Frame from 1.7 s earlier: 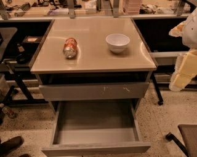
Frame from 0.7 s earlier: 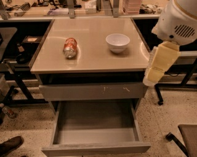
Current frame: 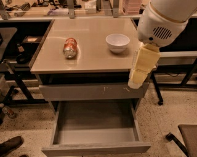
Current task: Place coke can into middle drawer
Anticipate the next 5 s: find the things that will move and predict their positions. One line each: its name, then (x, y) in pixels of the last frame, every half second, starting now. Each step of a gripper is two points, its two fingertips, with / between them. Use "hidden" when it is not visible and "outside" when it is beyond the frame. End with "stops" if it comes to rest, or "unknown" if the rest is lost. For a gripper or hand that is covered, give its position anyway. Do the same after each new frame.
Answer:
robot gripper: (134, 86)/(139, 35) (127, 84)/(134, 35) (111, 75)/(120, 33) (97, 67)/(109, 31) (90, 64)/(105, 29) (82, 58)/(98, 27) (80, 58)/(97, 28) (78, 57)/(96, 29) (69, 51)/(92, 28) (67, 48)/(91, 29) (60, 46)/(87, 29)

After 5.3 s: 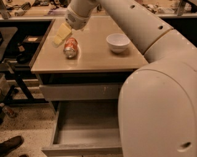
red coke can: (70, 48) (70, 48) (70, 48) (70, 48) (70, 48) (70, 48) (70, 48) (69, 50) (68, 52) stops
robot gripper: (55, 46)/(83, 30) (50, 44)/(78, 30) (49, 44)/(78, 32) (50, 47)/(78, 36) (50, 48)/(78, 39) (50, 49)/(78, 40) (50, 50)/(78, 41) (56, 52)/(74, 44) (59, 52)/(72, 46) stops

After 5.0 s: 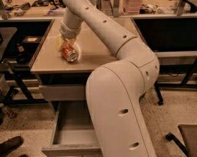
red coke can: (69, 52) (71, 56) (74, 59) (76, 70) (76, 75) (75, 91) (78, 105) (80, 110) (81, 113) (83, 116) (85, 123)
robot gripper: (59, 52)/(71, 46) (62, 54)/(74, 49) (64, 57)/(76, 51) (65, 67)/(80, 61) (64, 72)/(79, 66) (64, 87)/(79, 81) (68, 101)/(82, 96) (71, 106)/(85, 101) (73, 108)/(86, 104) (75, 111)/(88, 108) (78, 117)/(92, 116)

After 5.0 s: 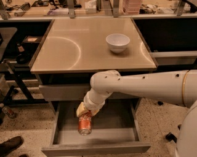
red coke can: (85, 123) (86, 126) (89, 127) (92, 127) (95, 128) (97, 129) (98, 130) (99, 131) (100, 132) stops
robot gripper: (78, 117)/(92, 116) (80, 120)/(93, 119) (83, 121)/(96, 121) (86, 122)/(99, 122) (90, 123)/(102, 123) (92, 123)/(104, 124) (93, 124)/(105, 125) (94, 125)/(106, 125) (95, 125)/(108, 126) stops

